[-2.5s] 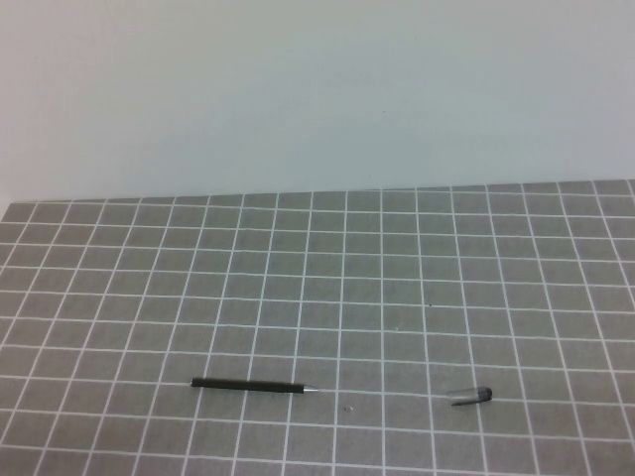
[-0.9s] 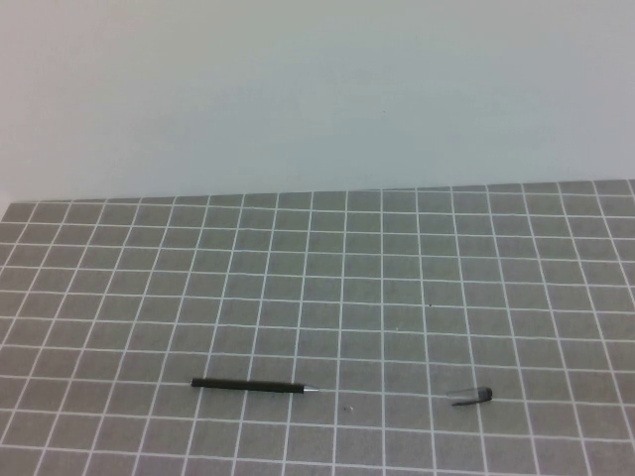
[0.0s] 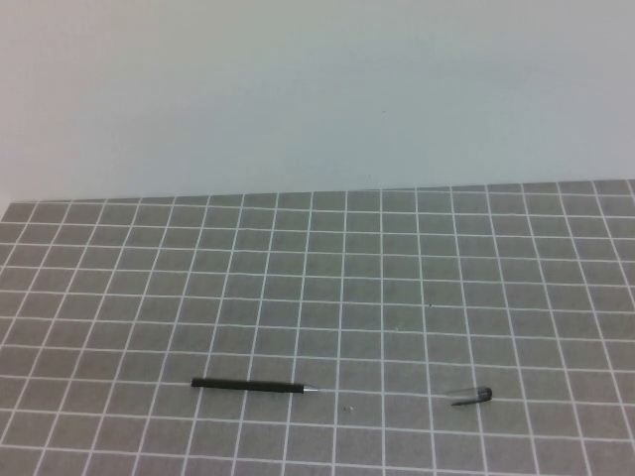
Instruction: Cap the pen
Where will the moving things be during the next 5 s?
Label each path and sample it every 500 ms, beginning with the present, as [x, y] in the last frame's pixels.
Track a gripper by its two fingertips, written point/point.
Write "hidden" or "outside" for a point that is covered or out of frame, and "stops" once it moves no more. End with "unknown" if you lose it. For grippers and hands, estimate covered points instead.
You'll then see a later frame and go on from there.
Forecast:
clear pen cap with black clip: [469, 396] [469, 396] [469, 396] [469, 396] [469, 396] [469, 396] [469, 396] [469, 396] [473, 400] [465, 389] [454, 375]
robot's right gripper: outside outside [633, 363]/[633, 363] [537, 388]/[537, 388] [526, 411]/[516, 380] [499, 406]/[484, 364] [495, 415]/[481, 375] [492, 417]/[480, 381] [490, 407]/[488, 401] [489, 386]/[487, 381] [470, 374]/[468, 369]

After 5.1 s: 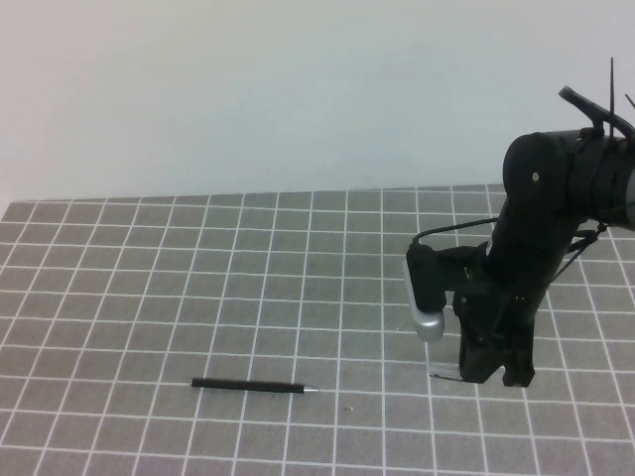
clear pen cap with black clip: [451, 372] [481, 386] [496, 366] [483, 368] [479, 368] [475, 368] [474, 367] [473, 367] [471, 368] [467, 368] [462, 369]
robot's left gripper: outside [37, 391]/[37, 391] [157, 348]/[158, 349] [167, 345]/[175, 385] [192, 353]/[189, 394] [250, 347]/[245, 387] [232, 390]/[223, 423] [235, 391]/[227, 424] [228, 416]/[219, 449] [232, 405]/[224, 437] [231, 413]/[224, 445]
robot's right gripper: [471, 375]/[469, 370] [496, 396]/[495, 392] [520, 367]/[520, 362] [508, 372]/[508, 367] [507, 372]/[507, 368] [500, 373]/[500, 369] [499, 374]/[499, 369] [499, 374]/[499, 369] [496, 374]/[496, 370] [491, 376]/[491, 371] [485, 377]/[485, 372]

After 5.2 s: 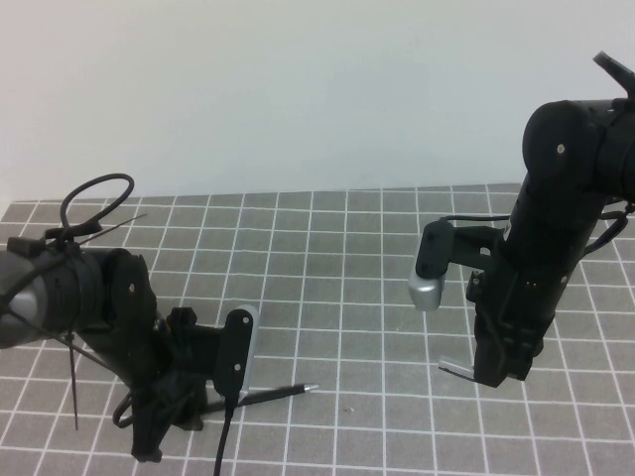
black pen: [255, 399] [256, 376] [257, 354] [278, 340] [299, 326] [290, 350] [288, 374] [299, 369] [299, 376] [299, 383] [297, 383]
clear pen cap with black clip: [460, 369] [462, 362] [463, 356] [450, 365] [438, 374] [426, 380] [408, 404] [404, 430] [401, 428] stops
robot's left gripper: [228, 427]/[222, 449] [225, 426]/[225, 430] [220, 369]/[220, 373] [234, 363]/[233, 368] [251, 337]/[250, 342] [236, 338]/[236, 344] [241, 356]/[241, 361] [242, 356]/[241, 361] [237, 366]/[236, 370] [248, 369]/[247, 373] [244, 374]/[243, 379]
robot's right gripper: [485, 377]/[485, 372] [485, 377]/[485, 372] [487, 362]/[487, 358] [463, 376]/[463, 370] [462, 376]/[462, 371] [452, 382]/[452, 376] [436, 408]/[436, 403] [431, 429]/[431, 423] [431, 429]/[431, 423] [424, 432]/[425, 426] [422, 432]/[423, 427]

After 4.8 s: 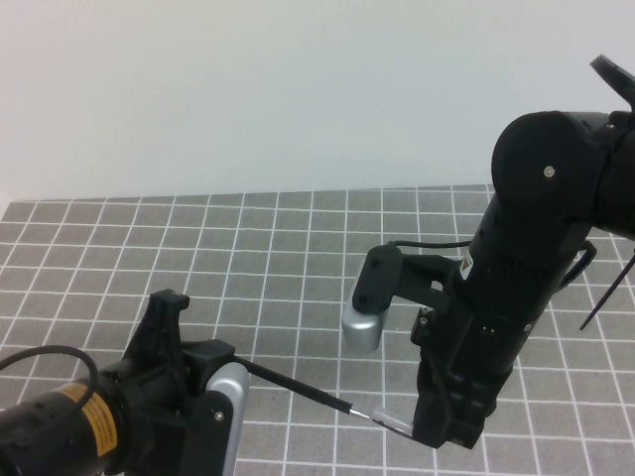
black pen: [295, 386] [302, 380] [312, 389] [320, 387] [335, 390] [348, 394] [357, 395] [360, 395] [357, 393] [402, 344] [474, 253]
clear pen cap with black clip: [397, 424] [398, 425] [399, 425] [400, 426] [404, 425] [411, 426] [421, 426] [417, 424] [405, 419] [454, 375] [497, 290]
robot's left gripper: [244, 374]/[243, 379] [249, 371]/[248, 376] [259, 379]/[258, 383] [274, 367]/[273, 371] [302, 388]/[301, 392] [314, 383]/[313, 388] [315, 385]/[314, 390] [331, 405]/[330, 409] [342, 388]/[339, 418] [331, 374]/[333, 410] [257, 316]/[258, 317]
robot's right gripper: [423, 432]/[424, 426] [422, 432]/[422, 427] [424, 432]/[424, 427] [425, 433]/[425, 427] [428, 433]/[428, 427] [431, 432]/[431, 427] [431, 432]/[431, 427] [440, 431]/[440, 426] [429, 429]/[430, 423] [481, 392]/[484, 387] [523, 304]/[528, 303]

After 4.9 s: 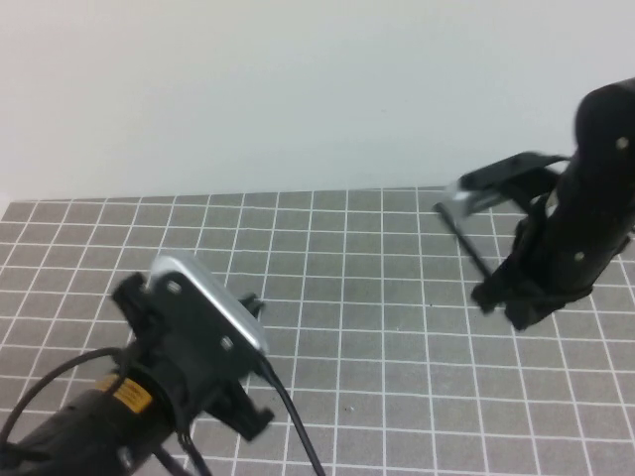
black pen: [468, 248] [496, 274] [495, 307] [492, 326] stops
clear pen cap with black clip: [494, 283] [509, 318] [505, 347] [501, 365] stops
robot's left gripper: [279, 334]/[279, 334] [220, 315]/[220, 315] [219, 316]/[220, 316] [219, 316]/[219, 316] [221, 319]/[221, 319] [205, 288]/[205, 288] [195, 307]/[196, 308] [164, 324]/[164, 324] [192, 401]/[193, 401] [169, 407]/[169, 407] [169, 408]/[169, 409]
robot's right gripper: [516, 316]/[521, 314] [517, 332]/[523, 331] [511, 366]/[517, 366] [504, 380]/[512, 380] [503, 347]/[534, 344] [624, 200]/[625, 200] outside outside outside outside outside

